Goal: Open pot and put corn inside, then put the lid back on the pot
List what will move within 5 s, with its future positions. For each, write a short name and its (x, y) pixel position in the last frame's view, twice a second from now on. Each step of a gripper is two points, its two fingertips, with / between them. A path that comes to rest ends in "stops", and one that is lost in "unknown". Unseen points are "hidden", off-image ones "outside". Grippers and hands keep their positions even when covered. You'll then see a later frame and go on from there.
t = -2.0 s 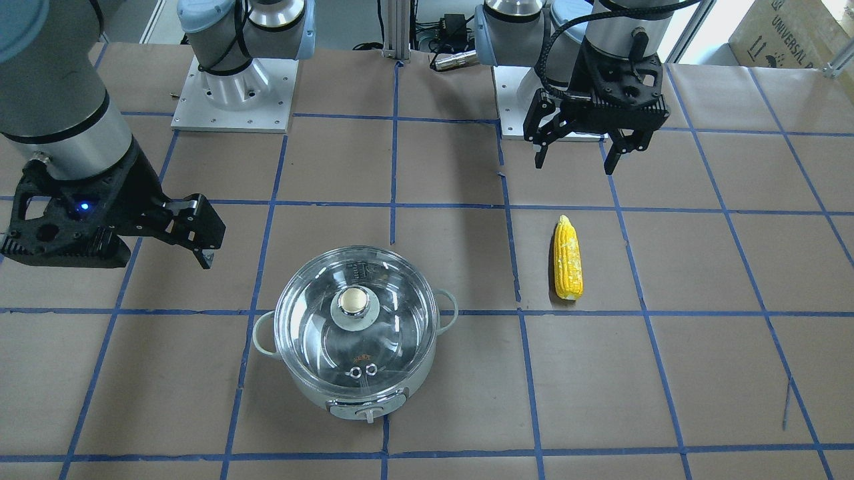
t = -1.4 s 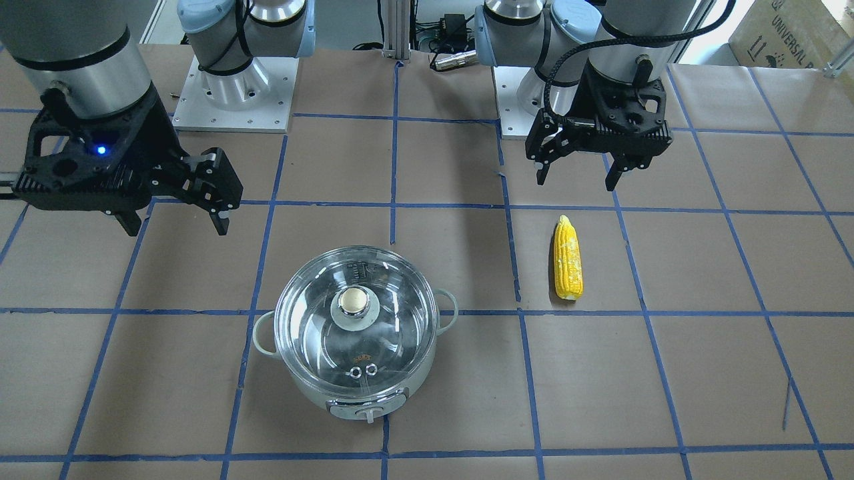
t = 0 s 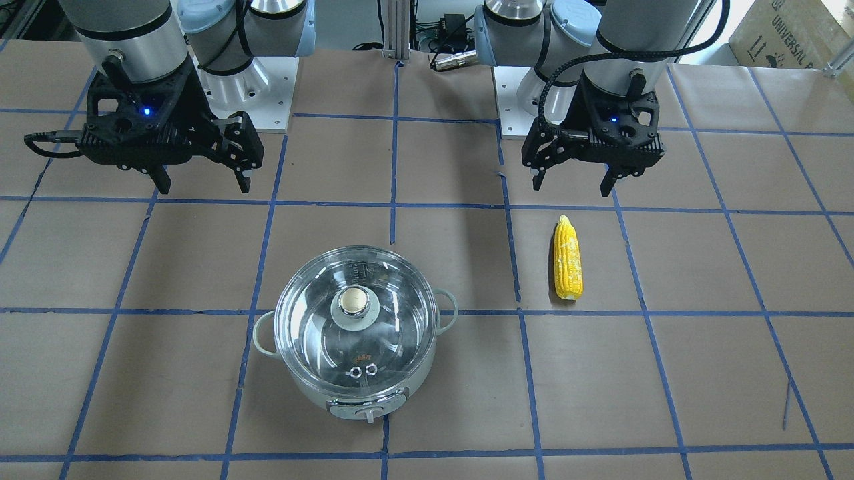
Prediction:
robot's left gripper: (600, 195)/(538, 189) (601, 188)/(538, 181) (605, 192)/(542, 185) (604, 207)/(542, 201) (609, 208)/(547, 203) (607, 207)/(546, 202) (607, 207)/(545, 202) (606, 208)/(545, 204) (606, 209)/(545, 204) (610, 212)/(548, 207) (633, 217)/(572, 215)
robot's right gripper: (245, 191)/(171, 191) (240, 176)/(166, 176) (247, 178)/(176, 178) (248, 181)/(177, 182) (249, 185)/(178, 186) (248, 202)/(177, 203) (248, 209)/(177, 210) (248, 210)/(177, 210) (274, 206)/(204, 211) (298, 211)/(229, 219) (293, 214)/(224, 221)

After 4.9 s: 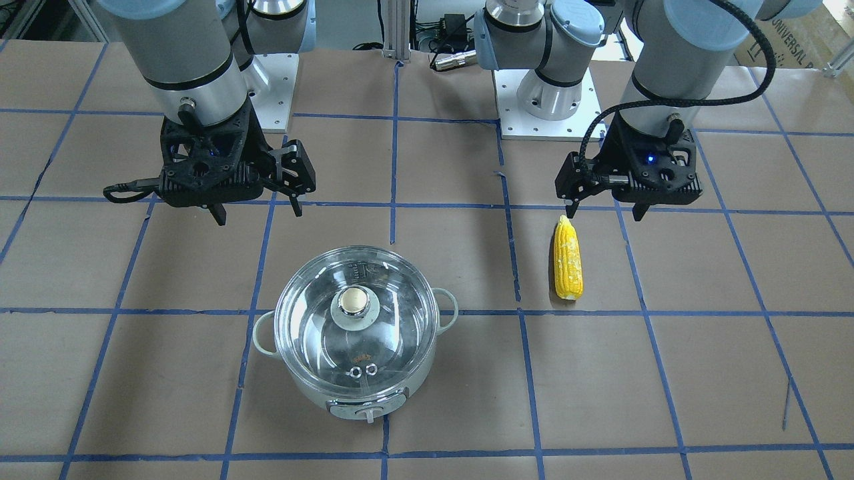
robot's right gripper: (296, 213)/(227, 221) (268, 221)/(198, 226) (293, 223)/(225, 231) (325, 232)/(261, 247) (354, 238)/(293, 255) (377, 264)/(317, 282) (376, 273)/(321, 301) (376, 278)/(324, 305) (377, 281)/(327, 306) stops

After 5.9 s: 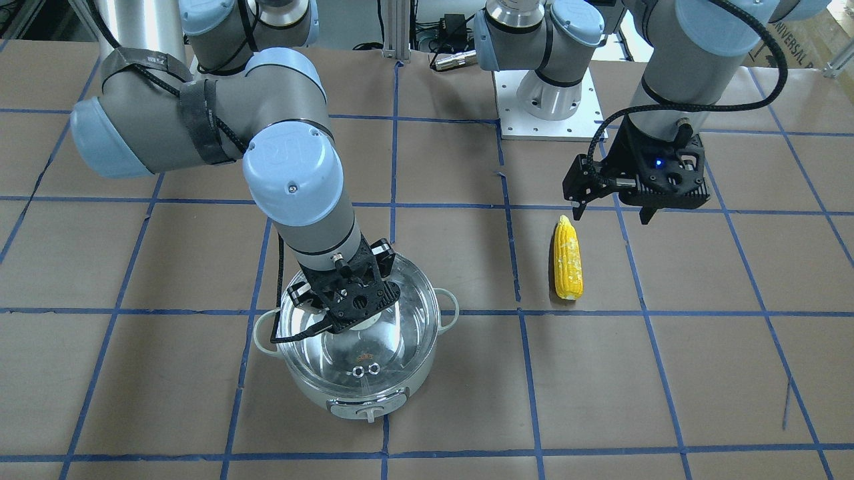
glass pot lid: (356, 316) (356, 317) (340, 317) (321, 316) (285, 313) (241, 308) (199, 303) (180, 293) (160, 284) (152, 288) (147, 297)
robot's left gripper: (639, 220)/(578, 216) (639, 220)/(578, 216) (639, 220)/(578, 216) (639, 220)/(578, 217) (640, 221)/(579, 217) (645, 240)/(588, 232) (648, 260)/(596, 251) (625, 270)/(577, 254) (618, 271)/(571, 254) (612, 273)/(566, 255) (606, 277)/(561, 263)
robot's right gripper: (369, 291)/(340, 306) (367, 292)/(338, 307) (361, 292)/(331, 308) (351, 291)/(319, 306) (306, 286)/(271, 300) (264, 286)/(226, 297) (214, 278)/(174, 287) (174, 263)/(134, 271) (168, 257)/(128, 265) (163, 264)/(124, 272) (155, 274)/(118, 282)

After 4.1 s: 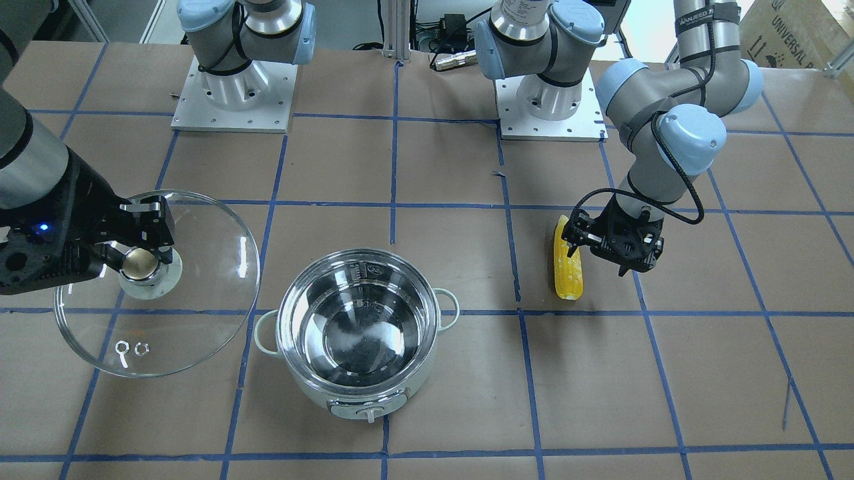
glass pot lid: (157, 283) (151, 289) (148, 299) (151, 317) (150, 336) (149, 355) (156, 361) (162, 365) (169, 371) stops
yellow corn cob: (567, 259) (567, 259) (567, 259) (567, 259) (567, 259) (567, 259) (568, 259) (569, 260) (575, 256) (589, 239) (592, 214)
robot's left gripper: (618, 271)/(571, 254) (611, 273)/(566, 255) (605, 277)/(561, 263) (601, 272)/(557, 261) (596, 268)/(553, 258) (595, 265)/(553, 255) (592, 263)/(550, 254) (585, 264)/(554, 260) (579, 262)/(567, 261) (598, 239)/(588, 238) (607, 201)/(594, 201)
robot's right gripper: (168, 258)/(128, 265) (161, 265)/(122, 273) (155, 277)/(118, 285) (157, 296)/(121, 304) (147, 319)/(109, 327) (157, 333)/(120, 340) (169, 340)/(135, 347) (175, 348)/(142, 354) (178, 355)/(147, 361) (182, 361)/(151, 367) (175, 361)/(143, 367)

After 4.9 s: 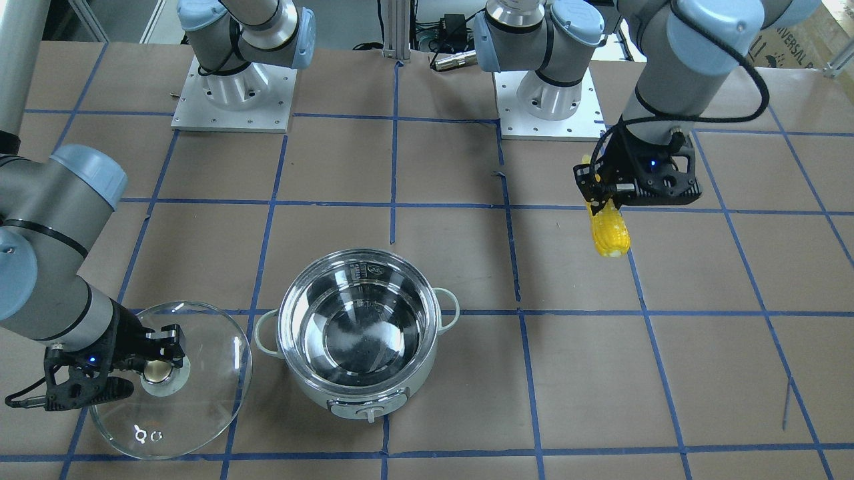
glass pot lid: (169, 380) (162, 366) (155, 353) (155, 335) (153, 320) (154, 306) (171, 281) (195, 270) (223, 273) (252, 275) (281, 294)
yellow corn cob: (604, 212) (537, 224) (470, 236) (430, 282) (399, 317) (383, 331) (366, 337) (357, 340) stops
robot's left gripper: (608, 209)/(595, 210) (570, 194)/(556, 194) (477, 231)/(463, 230) (434, 261)/(421, 259) (409, 309)/(395, 307) (395, 315)/(379, 314) (399, 298)/(342, 293) (446, 307)/(384, 299) (528, 316)/(465, 310) (619, 261)/(553, 259) (626, 210)/(560, 208)
robot's right gripper: (177, 361)/(146, 368) (168, 351)/(134, 357) (164, 331)/(128, 337) (166, 311)/(128, 317) (163, 293)/(122, 299) (160, 282)/(119, 288) (181, 253)/(141, 259) (197, 231)/(158, 237) (214, 224)/(176, 230) (266, 247)/(229, 252) (308, 275)/(273, 278)

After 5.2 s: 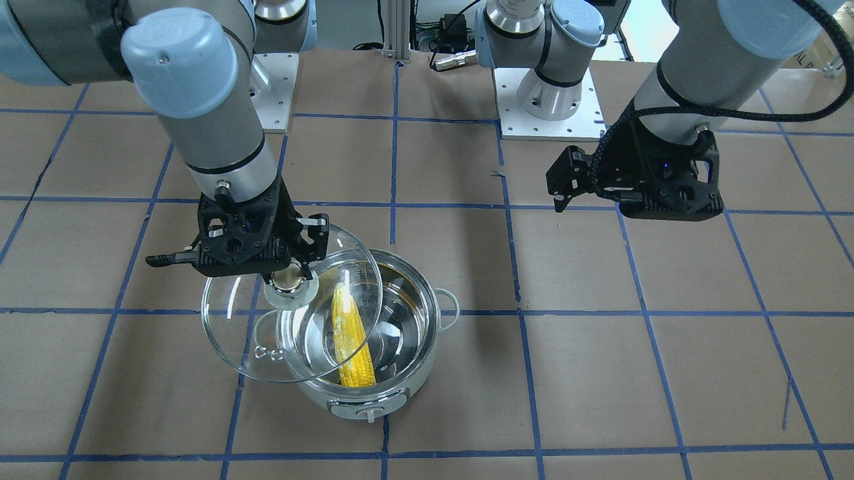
glass pot lid: (292, 301) (331, 319) (345, 321) (351, 321) (355, 320) stops
robot's left gripper: (623, 197)/(559, 194) (618, 180)/(556, 176) (617, 180)/(556, 177) (619, 190)/(558, 187) stops
robot's right gripper: (321, 283)/(287, 286) (350, 296)/(317, 298) (359, 295)/(326, 297) (365, 296)/(333, 298) (371, 294)/(339, 296) stops

